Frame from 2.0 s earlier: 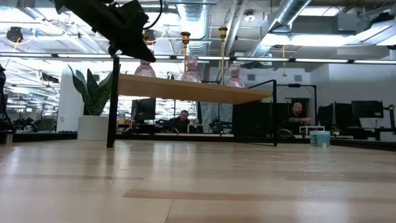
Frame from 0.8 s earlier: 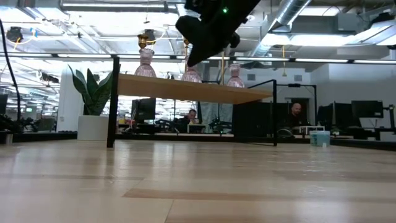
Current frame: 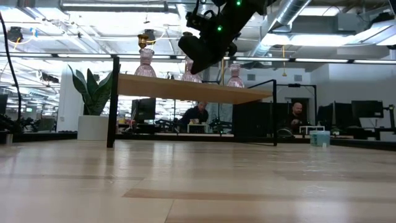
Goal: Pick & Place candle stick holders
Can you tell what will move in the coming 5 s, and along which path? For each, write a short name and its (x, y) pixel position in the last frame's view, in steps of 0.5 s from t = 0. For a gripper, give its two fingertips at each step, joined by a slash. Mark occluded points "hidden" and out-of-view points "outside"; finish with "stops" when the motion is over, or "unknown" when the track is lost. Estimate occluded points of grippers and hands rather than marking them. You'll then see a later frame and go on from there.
robot's right gripper: (192, 73)/(192, 73) (194, 75)/(194, 75) (217, 44)/(217, 44) (245, 55)/(245, 55) (287, 44)/(288, 44) (315, 77)/(330, 72) (310, 105)/(330, 104) (307, 111)/(331, 112) (301, 110)/(325, 112) (297, 109)/(320, 111) (291, 130)/(315, 130)

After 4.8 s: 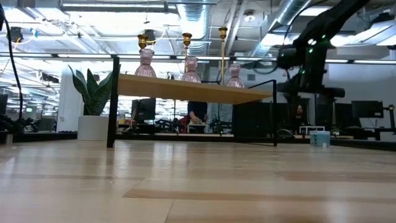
blue candle in glass jar: (320, 139) (320, 139) (319, 139) (318, 139) (316, 139) (316, 139) (311, 139) (310, 139) (306, 139) stops
robot's right gripper: (294, 119)/(317, 121) (293, 133)/(316, 133) (307, 128)/(330, 124) (306, 139)/(330, 138) (306, 145)/(326, 144) (308, 145)/(324, 144) (310, 145)/(323, 144) (312, 145)/(328, 142) (298, 150)/(320, 147) (292, 144)/(313, 143) (294, 145)/(309, 144)

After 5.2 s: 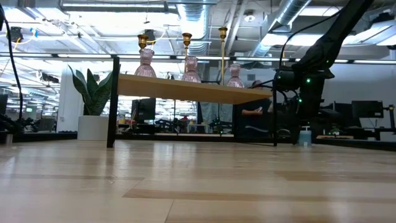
blue candle in glass jar: (304, 139) (305, 135) (304, 116) (297, 78) (271, 43) (253, 57) (252, 70) (252, 75) stops
robot's right gripper: (295, 145)/(308, 144) (295, 145)/(309, 144) (295, 121)/(309, 122) (286, 82)/(299, 89) (259, 38)/(268, 49) (238, 59)/(249, 68) (244, 79)/(256, 83) stops

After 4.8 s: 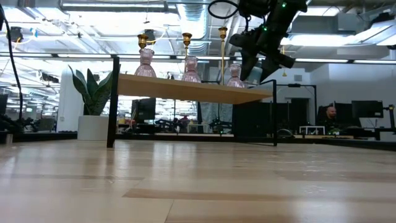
robot's right gripper: (242, 81)/(254, 85) (241, 81)/(254, 85) (240, 79)/(253, 83) (253, 58)/(265, 61) (269, 69)/(271, 69) (273, 72)/(273, 72) (261, 70)/(261, 70) (261, 70)/(261, 70) (264, 70)/(264, 70) (263, 75)/(263, 75) (264, 82)/(264, 82)

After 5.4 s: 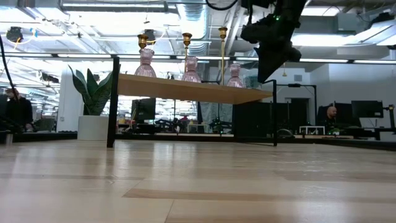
robot's right gripper: (259, 83)/(259, 83) (257, 86)/(257, 86) (257, 80)/(257, 80) (308, 60)/(310, 60) (360, 37)/(367, 44) outside outside outside outside outside outside

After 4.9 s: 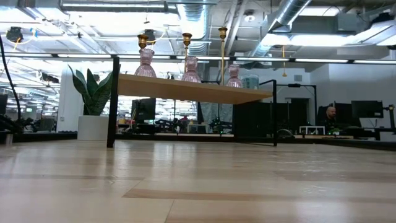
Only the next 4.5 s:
yellow candle in glass jar: hidden hidden (346, 113) (283, 71) (234, 47) (218, 57) (211, 69) (213, 72) stops
robot's right gripper: outside outside (338, 120)/(347, 130) (255, 59)/(264, 74) (226, 42)/(235, 54) (204, 59)/(214, 69) (199, 70)/(209, 76) (204, 75)/(214, 79) (203, 75)/(213, 79) (201, 74)/(212, 79)

